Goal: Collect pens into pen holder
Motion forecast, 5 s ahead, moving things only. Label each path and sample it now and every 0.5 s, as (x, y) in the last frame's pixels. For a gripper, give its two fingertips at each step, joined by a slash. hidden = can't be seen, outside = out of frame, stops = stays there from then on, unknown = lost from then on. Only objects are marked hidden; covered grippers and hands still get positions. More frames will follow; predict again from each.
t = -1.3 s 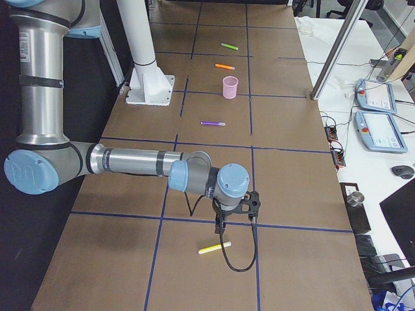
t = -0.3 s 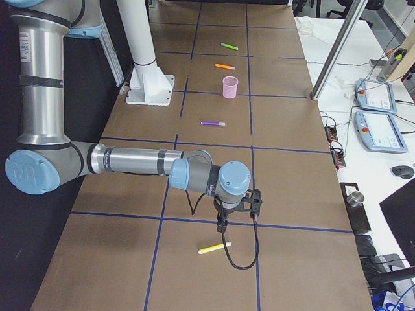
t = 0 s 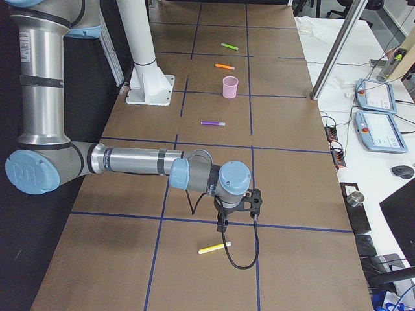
robot's left gripper: outside outside outside/(235, 2) (243, 13)/(238, 18) (239, 28)/(235, 33) (235, 36)/(232, 42) (235, 39)/(232, 45) (233, 41)/(231, 48) (233, 44)/(231, 50) stops
robot's right gripper: (223, 201)/(221, 225) (225, 200)/(223, 223) (232, 194)/(231, 218) (241, 186)/(241, 209) (240, 183)/(242, 205) stops

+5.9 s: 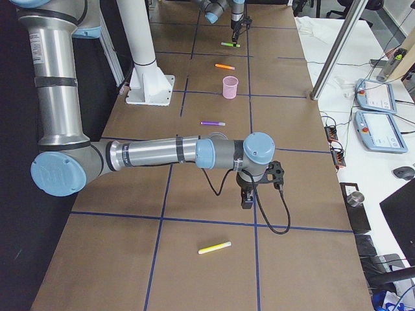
green pen: (230, 45) (234, 48) (237, 52) (241, 56) (240, 61) (240, 65) (239, 70) (236, 76) (233, 82) (230, 87) (230, 87)
robot's left gripper: (234, 45)/(234, 46) (243, 42)/(242, 43) (248, 41)/(247, 41) (246, 53)/(244, 53) (240, 57)/(238, 57) (244, 61)/(243, 61) (243, 67)/(242, 67) (240, 70)/(238, 71) (240, 71)/(236, 72) (243, 66)/(234, 66) (251, 53)/(243, 55)

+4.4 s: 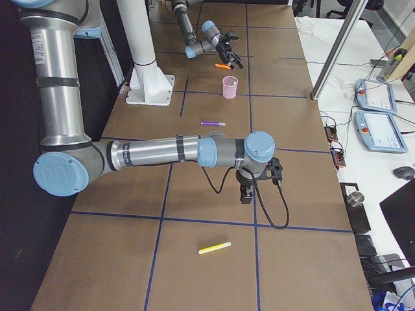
robot's left gripper: (242, 68)/(234, 69) (249, 57)/(241, 58) (253, 49)/(246, 52) (246, 52)/(240, 57) (243, 49)/(238, 55) stops
robot's right gripper: (240, 177)/(243, 199) (241, 181)/(245, 203) (237, 204)/(243, 226) (229, 225)/(236, 247) (222, 232)/(230, 254) (225, 229)/(234, 250) (222, 231)/(230, 251) (222, 233)/(230, 254) (222, 235)/(230, 255) (222, 234)/(229, 253) (222, 236)/(228, 251)

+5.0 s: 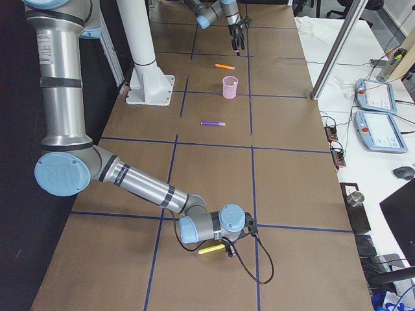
yellow pen: (215, 247) (221, 237) (228, 226) (237, 203) (254, 151) (263, 107) (256, 82) (245, 70) (238, 68) (235, 70) (234, 76)
robot's left gripper: (242, 50)/(238, 56) (242, 50)/(238, 56) (242, 50)/(238, 56) (240, 51)/(237, 57) (239, 53)/(236, 60) (237, 55)/(234, 61) (234, 57)/(230, 63) stops
robot's right gripper: (223, 236)/(228, 250) (225, 241)/(226, 245) (230, 232)/(232, 236) (251, 198)/(252, 202) (270, 145)/(272, 149) (276, 96)/(278, 100) (266, 72)/(267, 75) (253, 61)/(254, 64) (248, 54)/(249, 57) (242, 60)/(243, 62) (239, 65)/(240, 67)

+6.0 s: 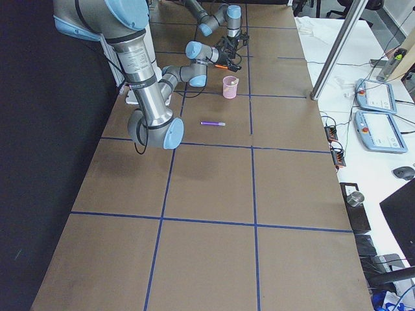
orange pen: (225, 67) (225, 67) (225, 67) (225, 67) (225, 67) (225, 67) hidden hidden hidden (232, 58) hidden
robot's left gripper: (232, 59)/(229, 65) (232, 62)/(229, 69) (232, 63)/(228, 70) (231, 66)/(229, 70) (230, 67)/(228, 70) (229, 68)/(228, 69) (231, 60)/(231, 61) (236, 50)/(235, 50) (242, 45)/(241, 46) (239, 54)/(237, 54) (233, 65)/(232, 64)
robot's right gripper: (234, 58)/(241, 68) (237, 63)/(244, 74) (241, 71)/(246, 82) (244, 71)/(249, 84) (245, 71)/(250, 84) (245, 71)/(250, 84) (245, 77)/(249, 89) (241, 94)/(243, 106) (237, 109)/(237, 121) (232, 115)/(233, 128) (233, 111)/(233, 124)

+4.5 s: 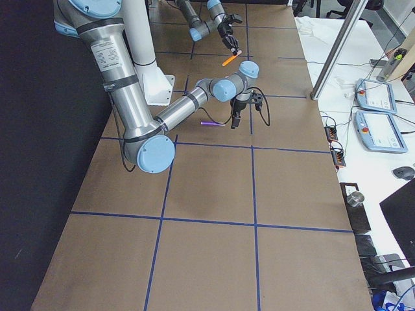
robot's left gripper: (238, 55)/(236, 55) (234, 65)/(232, 64) (241, 63)/(239, 63) (245, 66)/(244, 66) (241, 70)/(239, 70) (239, 72)/(236, 71) (242, 66)/(234, 65) (244, 57)/(237, 57) (241, 48)/(234, 49) (242, 44)/(236, 46) (243, 42)/(238, 44)
robot's right gripper: (232, 115)/(233, 128) (233, 111)/(233, 124) (234, 111)/(235, 123) (234, 111)/(235, 124) (234, 111)/(235, 123) (234, 110)/(235, 123) (233, 110)/(235, 123) (230, 108)/(230, 120) (227, 112)/(225, 124) (223, 115)/(221, 126) (221, 118)/(219, 129)

